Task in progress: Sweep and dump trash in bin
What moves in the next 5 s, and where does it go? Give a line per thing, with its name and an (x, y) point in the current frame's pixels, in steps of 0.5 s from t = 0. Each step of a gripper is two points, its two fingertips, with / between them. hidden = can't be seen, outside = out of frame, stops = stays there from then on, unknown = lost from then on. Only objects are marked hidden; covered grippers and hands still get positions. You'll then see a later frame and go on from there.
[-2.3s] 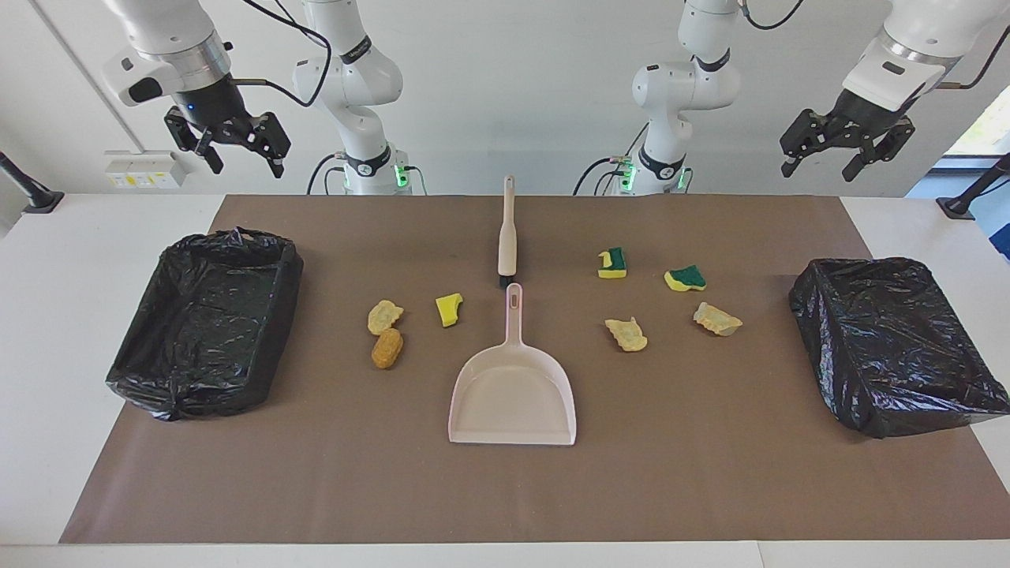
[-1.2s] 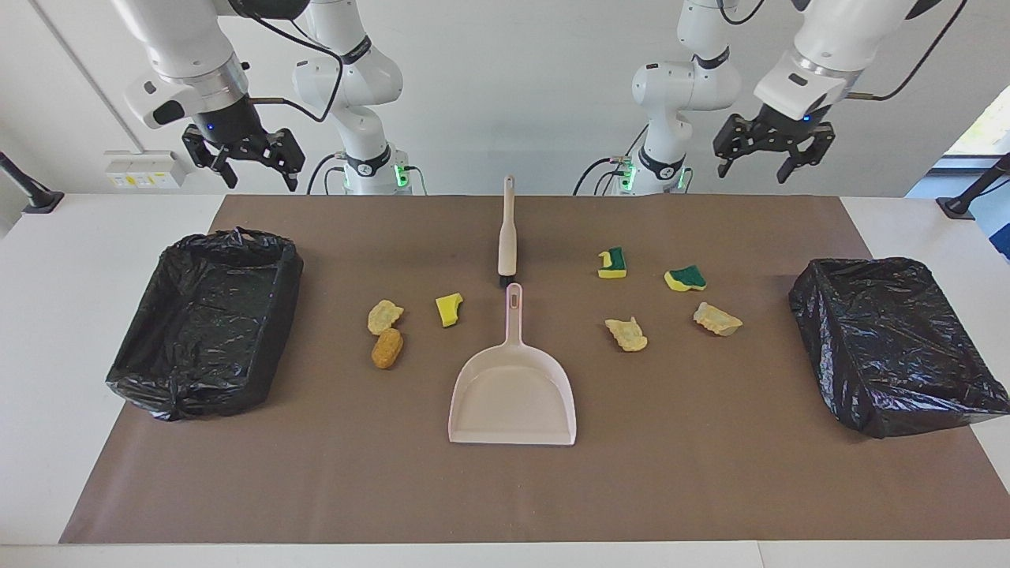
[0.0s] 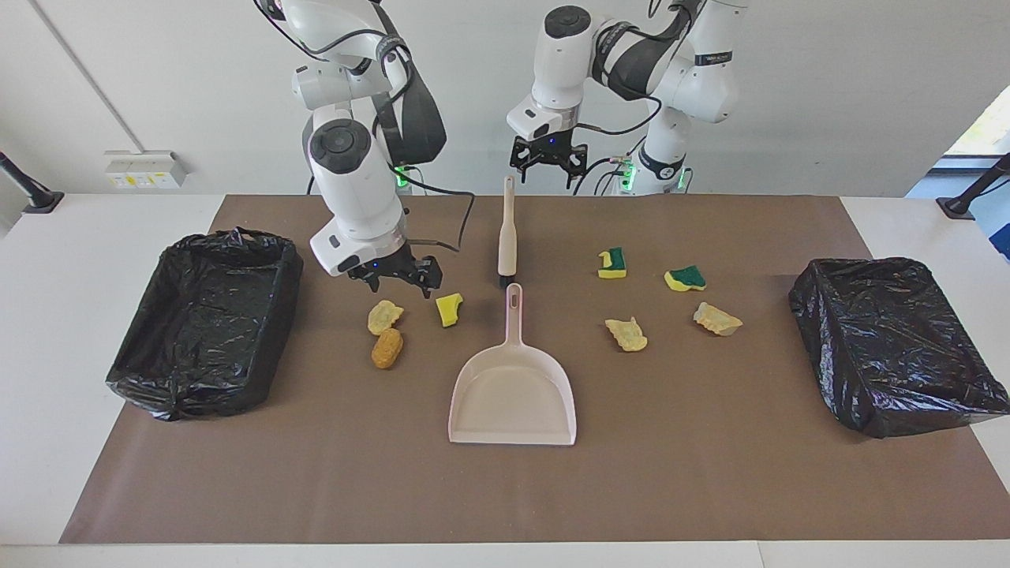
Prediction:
pink dustpan: (513, 380) (513, 380) (513, 380) (513, 380) (513, 380) (513, 380) (513, 380) (515, 380) (518, 376) (518, 345) (509, 297)
beige hand brush: (508, 237) (508, 237) (508, 237) (508, 236) (528, 239) (602, 255) (698, 283) (728, 298) (734, 300) (695, 276) (656, 267)
green and yellow sponge piece: (685, 279) (685, 279) (685, 279) (685, 279) (685, 279) (685, 279) (685, 279) (685, 279) (682, 279) (662, 273) (625, 265)
pale dumpling-like food scrap: (716, 319) (716, 319) (716, 319) (716, 319) (716, 319) (716, 319) (716, 319) (716, 315) (709, 309) (669, 297) (639, 300)
robot's left gripper: (525, 181)/(566, 187) (496, 197)/(533, 203) (495, 195)/(531, 201) (498, 202)/(523, 206) (522, 205)/(532, 206) (580, 213)/(591, 211) (665, 239)/(677, 235) (737, 263)/(749, 261) (718, 253)/(730, 252) (677, 232)/(688, 231) (632, 227)/(642, 224)
robot's right gripper: (377, 288)/(425, 294) (438, 301)/(483, 309) (458, 307)/(502, 313) (461, 306)/(505, 312) (461, 306)/(506, 311) (479, 311)/(523, 314) (492, 315)/(536, 313) (499, 313)/(522, 312) (495, 309)/(510, 306) (453, 285)/(466, 276) (437, 276)/(442, 263)

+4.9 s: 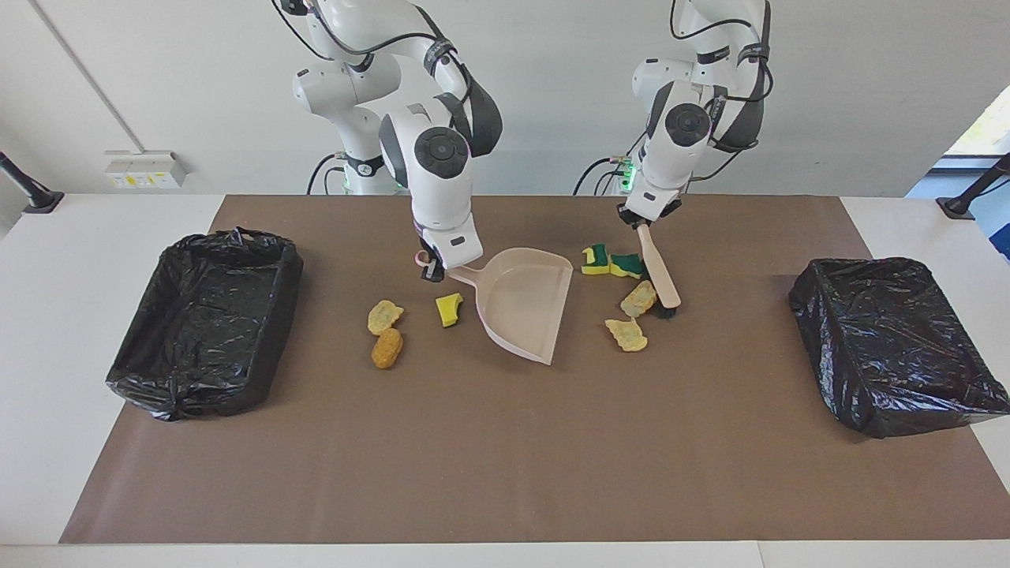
pink dustpan: (511, 301) (504, 279) (510, 278) (514, 281) stops
beige hand brush: (656, 268) (656, 257) (640, 254) (600, 255) (568, 256) (577, 270) (621, 297) (655, 326) (641, 328) (588, 298) (571, 279)
notched green and yellow sponge: (595, 260) (593, 259) (585, 260) (564, 252) (544, 246) (543, 252) (548, 259) (552, 263) (554, 265) (543, 264) (527, 263)
green and yellow sponge piece: (627, 267) (625, 266) (615, 271) (580, 268) (546, 263) (525, 276) (518, 288) (519, 291) (521, 293) (515, 290) (509, 286)
pale dumpling-like food scrap: (627, 333) (627, 333) (625, 335) (625, 343) (625, 347) (625, 347) (625, 347) (625, 347) (605, 339) (558, 320) (531, 307)
pale dumpling-like food scrap: (639, 300) (640, 300) (635, 304) (614, 312) (604, 316) (604, 316) (604, 316) (604, 316) (600, 309) (571, 291) (548, 278)
robot's left gripper: (635, 227)/(645, 225) (633, 216)/(643, 213) (618, 211)/(629, 208) (582, 219)/(592, 217) (549, 212)/(560, 212) (556, 220)/(567, 220) (604, 248)/(615, 248) (663, 285)/(675, 287) (649, 284)/(660, 286) (584, 251)/(595, 254) (558, 234)/(569, 235)

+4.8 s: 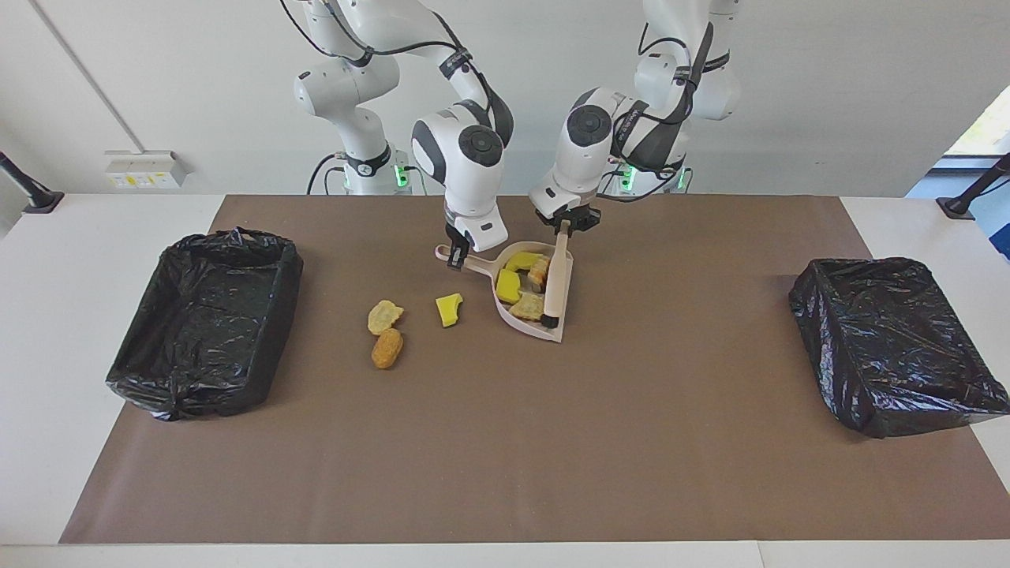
pink dustpan: (519, 287) (519, 287) (501, 289) (457, 289) (374, 284) (251, 276) (178, 277) (148, 283) (150, 291) (145, 291) (124, 286)
beige hand brush: (557, 276) (590, 282) (600, 275) (608, 259) (604, 243) (579, 228) (554, 216) (538, 211) (528, 210) stops
notched green and yellow sponge: (527, 262) (527, 265) (511, 265) (468, 261) (386, 254) (267, 246) (201, 249) (194, 260) (230, 277) (228, 281) (226, 290)
green and yellow sponge piece: (508, 286) (510, 287) (491, 288) (441, 287) (353, 280) (231, 272) (166, 275) (159, 285) (201, 298) (228, 318) (226, 323)
pale dumpling-like food scrap: (529, 306) (533, 309) (513, 311) (462, 313) (371, 309) (248, 300) (191, 302) (188, 312) (222, 330) (228, 360) (224, 360)
pale dumpling-like food scrap: (541, 276) (557, 281) (535, 282) (492, 281) (410, 276) (290, 269) (227, 274) (221, 283) (260, 293) stops
robot's left gripper: (558, 234)/(569, 235) (575, 239)/(586, 238) (581, 236)/(592, 235) (595, 218)/(606, 216) (591, 201)/(602, 199) (566, 191)/(576, 190) (539, 179)/(549, 179) (524, 175)/(533, 175) (518, 179)/(527, 178) (511, 180)/(527, 180) (522, 196)/(561, 194)
robot's right gripper: (457, 269)/(460, 258) (457, 269)/(460, 258) (454, 273)/(458, 262) (416, 271)/(422, 258) (296, 256)/(306, 242) (150, 234)/(162, 221) (58, 234)/(70, 221) (45, 256)/(53, 241) (53, 266)/(60, 251) (55, 265)/(61, 249) (24, 247)/(30, 230)

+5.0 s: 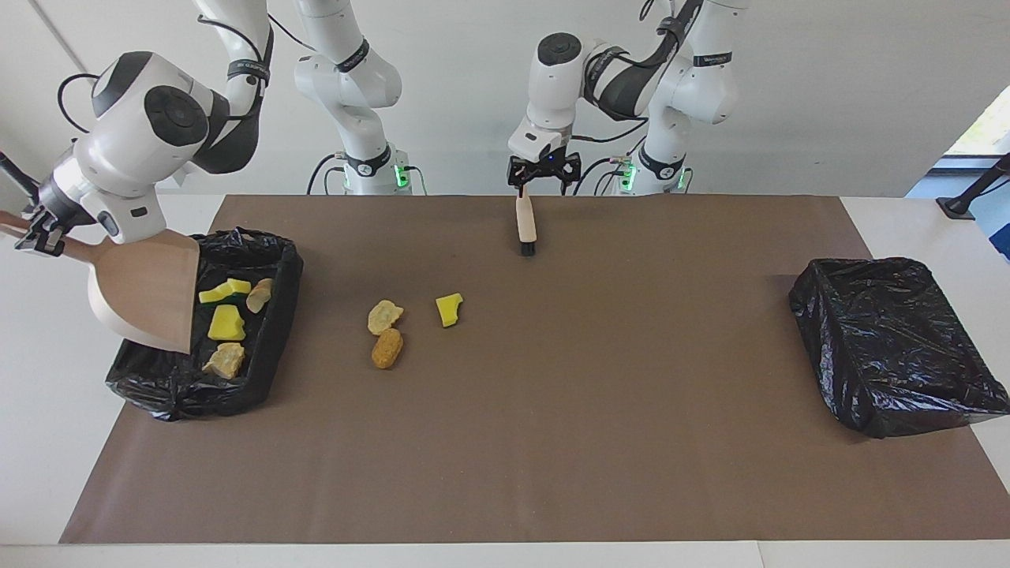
pink dustpan: (123, 286) (171, 282) (285, 333) (382, 354) (479, 365) (534, 367) (544, 365) stops
robot's left gripper: (523, 197)/(562, 194) (612, 210)/(660, 212) (693, 181)/(747, 185) (731, 176)/(786, 179) (779, 181)/(836, 188) (792, 194)/(851, 200) (790, 190)/(849, 197) stops
robot's right gripper: (24, 247)/(30, 230) (66, 224)/(79, 209) (215, 256)/(234, 248) (349, 276)/(367, 272) (470, 289)/(486, 287) (528, 299)/(543, 299) (534, 298)/(548, 298) (532, 296)/(552, 295) (513, 280)/(555, 278) (498, 217)/(540, 216) (506, 168)/(543, 165)

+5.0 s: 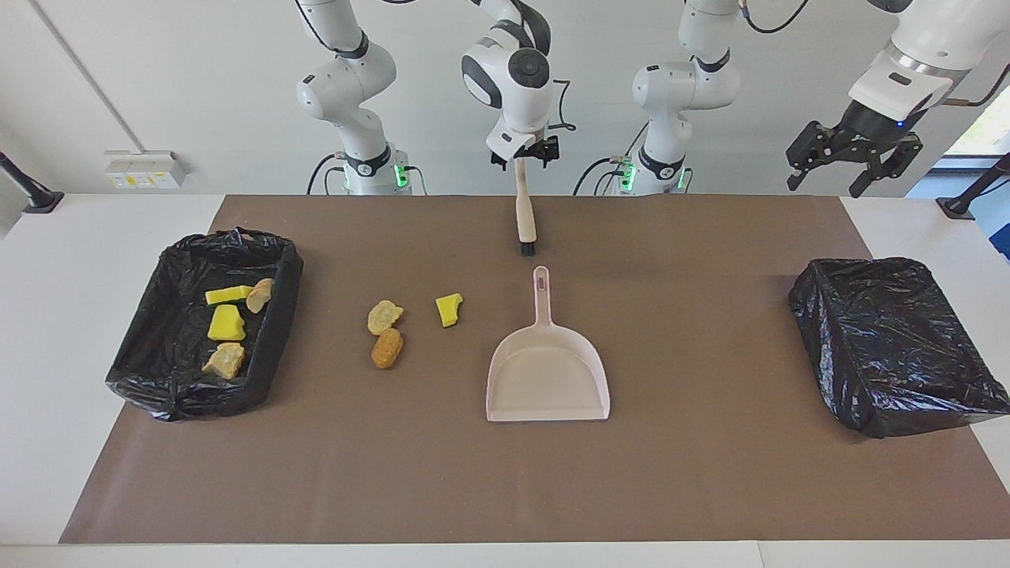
pink dustpan: (548, 360) (548, 360) (548, 360) (548, 360) (548, 360) (548, 360) (548, 360) (548, 363) (548, 364) (565, 341) (557, 317)
beige hand brush: (526, 208) (526, 208) (526, 208) (524, 208) (511, 208) (467, 234) (401, 274) (336, 325) (348, 342) (378, 319) (399, 304)
tan rounded food scrap: (383, 316) (383, 316) (383, 316) (383, 316) (383, 316) (383, 316) (383, 316) (383, 316) (384, 315) (399, 306) (421, 294)
brown nugget: (387, 349) (387, 349) (387, 349) (387, 349) (387, 349) (387, 349) (387, 349) (387, 349) (387, 349) (404, 341) (425, 332)
robot's left gripper: (795, 186)/(853, 192) (795, 186)/(853, 192) (789, 186)/(847, 192) (713, 222)/(771, 230) (598, 292)/(649, 300) (536, 300)/(579, 307) (533, 303)/(569, 308) (544, 311)/(562, 314) (550, 313)/(565, 315) (589, 289)/(602, 295) (597, 274)/(606, 284)
robot's right gripper: (506, 167)/(542, 164) (501, 168)/(536, 166) (505, 173)/(537, 171) (516, 175)/(525, 175) (508, 171)/(518, 170) (463, 189)/(474, 188) (391, 228)/(402, 226) (314, 277)/(327, 274) (318, 293)/(330, 289) (359, 270)/(370, 267) (401, 253)/(412, 253)

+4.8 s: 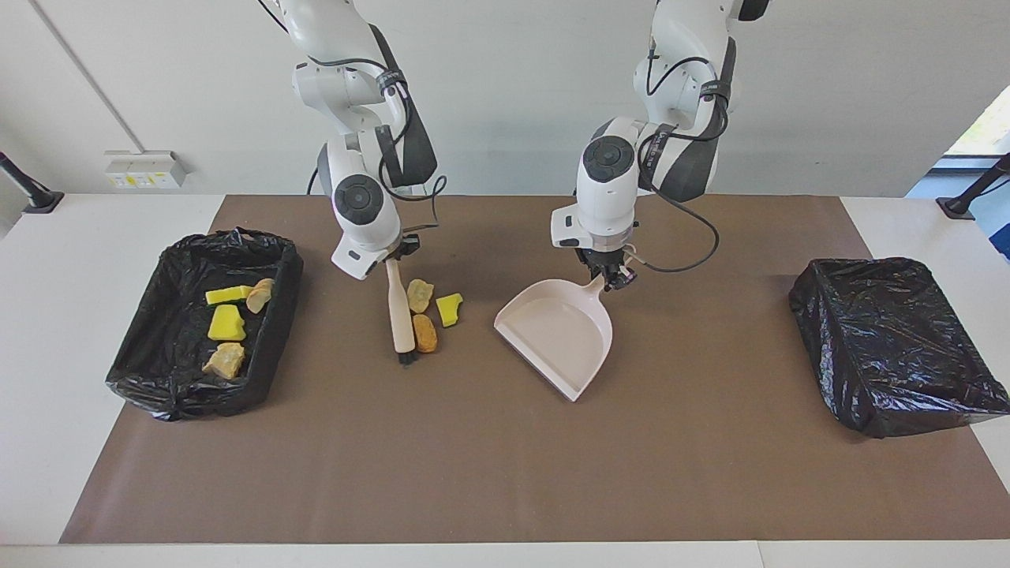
pink dustpan: (562, 327) (551, 304) (546, 293) (546, 293) (546, 294) (551, 298) (555, 302) stops
beige hand brush: (399, 309) (399, 297) (412, 289) (456, 282) (490, 276) (437, 279) (459, 306) (474, 306) (486, 287) (464, 286) (462, 293)
yellow sponge piece: (450, 309) (450, 309) (458, 308) (494, 308) (526, 313) (534, 317) (539, 321) (548, 320) (560, 317) stops
tan rounded food scrap: (420, 295) (422, 293) (436, 289) (483, 285) (529, 291) (535, 294) stops
brown nugget: (425, 333) (425, 332) (433, 331) (467, 338) (494, 341) (494, 341) (500, 340) (507, 336) (516, 332) stops
robot's left gripper: (597, 279)/(608, 288) (591, 263)/(597, 274) (586, 261)/(592, 271) (586, 261)/(592, 271) (586, 261)/(591, 272) (593, 265)/(600, 275) (599, 267)/(606, 277) (599, 267)/(606, 277) (596, 271)/(603, 281) (602, 276)/(608, 287) (604, 276)/(609, 288)
robot's right gripper: (389, 258)/(400, 256) (401, 246)/(412, 247) (408, 238)/(419, 239) (448, 236)/(458, 235) (493, 223)/(502, 221) (420, 232)/(431, 229) (406, 276)/(417, 272) (472, 258)/(482, 254) (485, 232)/(495, 227) (445, 239)/(456, 235) (430, 261)/(440, 257)

